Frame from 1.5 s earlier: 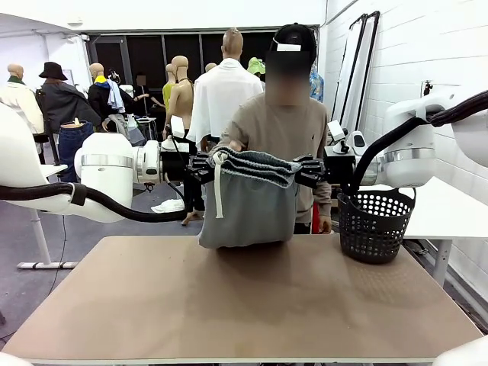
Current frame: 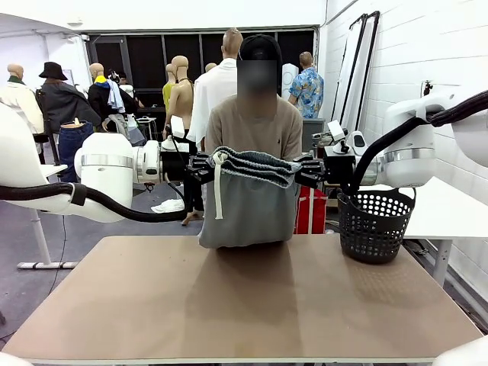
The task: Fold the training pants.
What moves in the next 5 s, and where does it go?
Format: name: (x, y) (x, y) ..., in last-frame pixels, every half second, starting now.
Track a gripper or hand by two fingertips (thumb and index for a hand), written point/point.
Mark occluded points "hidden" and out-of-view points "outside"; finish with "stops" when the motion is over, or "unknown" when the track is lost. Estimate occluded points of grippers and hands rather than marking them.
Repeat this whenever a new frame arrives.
hand on the left: outside outside outside outside outside outside outside (247, 150)/(246, 155) (250, 144)/(252, 149) (252, 141)/(254, 148) (251, 141)/(254, 147)
hand on the right: outside outside outside outside outside outside outside (277, 149)/(278, 154) (274, 145)/(275, 151) (285, 140)/(283, 147) (290, 138)/(287, 146)

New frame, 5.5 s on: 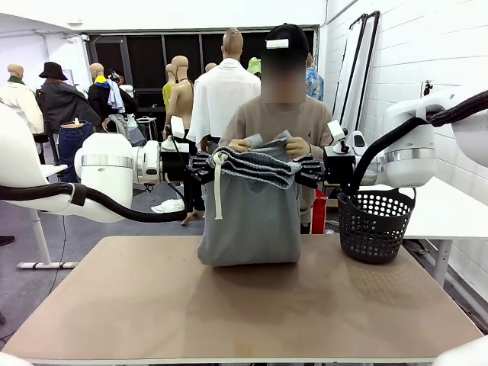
gray training pants: (251, 203) (252, 201) (251, 205) (250, 215) stops
hand on the left: (249, 141)/(252, 146) (233, 136)/(239, 145) (217, 124)/(225, 140) (221, 135)/(217, 149) (225, 137)/(217, 148) (232, 132)/(226, 138) (239, 139)/(265, 154) (262, 142)/(269, 158) (276, 137)/(274, 167) (274, 137)/(272, 163) (268, 140)/(268, 157)
hand on the right: (288, 138)/(286, 146) (292, 132)/(288, 140) (294, 123)/(288, 134) (283, 139)/(288, 157) (278, 141)/(284, 170) (281, 142)/(284, 156) (277, 142)/(279, 155) (273, 138)/(278, 152) (273, 138)/(276, 150) (272, 139)/(277, 148) (272, 138)/(279, 146)

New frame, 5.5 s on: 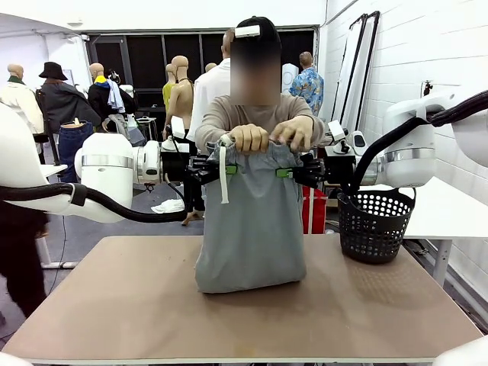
hand on the right: (271, 138)/(281, 144) (271, 140)/(274, 156) (291, 127)/(299, 139) (303, 168)/(309, 176) (313, 222)/(316, 226) (311, 228)/(315, 233) (309, 230)/(313, 235) (309, 230)/(312, 235) stops
robot's left gripper: (237, 169)/(236, 168) (237, 169)/(236, 168) (237, 169)/(236, 168) (237, 168)/(236, 167) (237, 168)/(236, 167) (237, 168)/(236, 167) (235, 169)/(234, 165) (231, 171)/(229, 159) (221, 175)/(218, 159) (209, 176)/(205, 160) (204, 177)/(200, 161)
robot's right gripper: (276, 171)/(277, 172) (276, 171)/(277, 172) (276, 171)/(277, 172) (276, 171)/(277, 172) (276, 171)/(277, 172) (276, 171)/(277, 172) (277, 169)/(277, 173) (283, 164)/(284, 175) (291, 159)/(292, 173) (295, 158)/(295, 171) (295, 158)/(295, 170)

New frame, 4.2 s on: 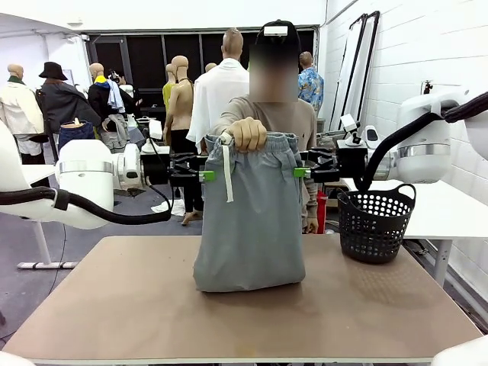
robot's left gripper: (215, 176)/(212, 160) (207, 177)/(204, 161) (203, 175)/(198, 160) (208, 174)/(204, 159) (212, 175)/(208, 160) (216, 175)/(213, 160) (219, 178)/(217, 161) (221, 178)/(219, 161) (225, 176)/(223, 163) (227, 173)/(226, 168) (226, 171)/(226, 170)
robot's right gripper: (293, 158)/(294, 171) (295, 158)/(295, 170) (295, 158)/(295, 170) (294, 158)/(294, 170) (291, 162)/(291, 173) (286, 165)/(287, 176) (282, 163)/(280, 175) (279, 165)/(278, 177) (275, 166)/(274, 175) (273, 172)/(273, 174) (273, 174)/(273, 175)

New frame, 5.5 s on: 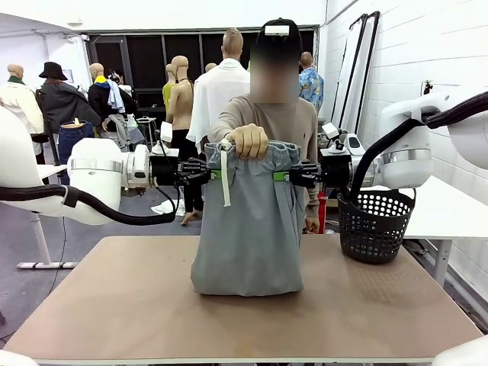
gray training pants: (249, 219) (249, 219) (249, 219) (249, 219) (249, 219) (249, 219) (249, 219) (248, 220) (246, 214) (241, 208) (240, 208)
black perforated basket: (374, 226) (374, 226) (374, 226) (374, 226) (374, 226) (374, 226) (374, 226) (374, 226) (374, 226) (375, 221) (377, 195)
hand on the right: (309, 229)/(313, 234) (309, 229)/(313, 234) (308, 228)/(312, 234) (307, 227)/(310, 233) (307, 228)/(310, 234) (306, 228)/(309, 234) (304, 230)/(307, 235) (310, 228)/(314, 233) (358, 191)/(369, 192) (367, 188)/(374, 195) (367, 169)/(375, 176)
robot's left gripper: (226, 174)/(226, 173) (226, 174)/(226, 172) (226, 174)/(226, 172) (226, 174)/(226, 173) (226, 174)/(226, 173) (226, 174)/(226, 173) (226, 174)/(226, 173) (226, 174)/(226, 173) (224, 164)/(224, 163) (221, 153)/(220, 152) (221, 155)/(220, 154)
robot's right gripper: (273, 175)/(273, 176) (273, 175)/(273, 176) (273, 175)/(273, 176) (273, 175)/(273, 176) (273, 175)/(273, 176) (273, 175)/(273, 176) (273, 175)/(273, 176) (273, 176)/(273, 177) (270, 167)/(270, 169) (263, 159)/(263, 161) (263, 160)/(263, 161)

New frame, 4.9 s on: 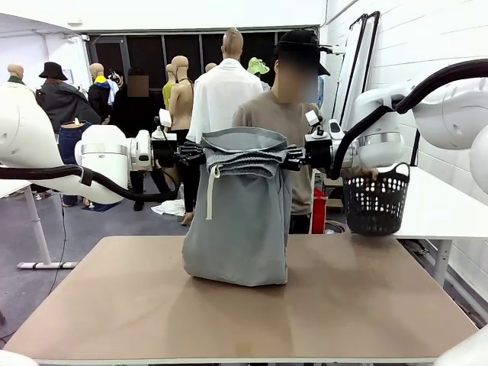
gray training pants: (239, 208) (241, 209) (244, 203) (246, 194) (244, 184) (245, 197) (245, 208) (244, 222) (243, 231) (242, 237) (242, 246)
black perforated basket: (375, 201) (386, 173) (391, 172) (393, 175) stops
hand on the right: (366, 172)/(374, 180) (372, 154)/(379, 159) (373, 155)/(378, 162) (361, 170)/(364, 178) (331, 198)/(335, 202) (318, 217)/(324, 221) (314, 218)/(318, 223) outside outside outside outside
robot's left gripper: (220, 155)/(220, 153) (220, 156)/(220, 155) (224, 149)/(224, 148) (228, 137)/(227, 136) (226, 124)/(225, 123) (227, 148)/(226, 146) (225, 164)/(225, 163) (224, 181)/(224, 180) (220, 194)/(220, 193) (220, 195)/(220, 194) (218, 212)/(217, 212)
robot's right gripper: (263, 160)/(263, 161) (263, 160)/(263, 162) (263, 150)/(264, 151) (263, 135)/(263, 137) (259, 125)/(259, 126) (260, 148)/(261, 150) (261, 162)/(262, 163) (259, 182)/(260, 183) (261, 199)/(261, 199) (261, 199)/(261, 199) (261, 213)/(261, 214)

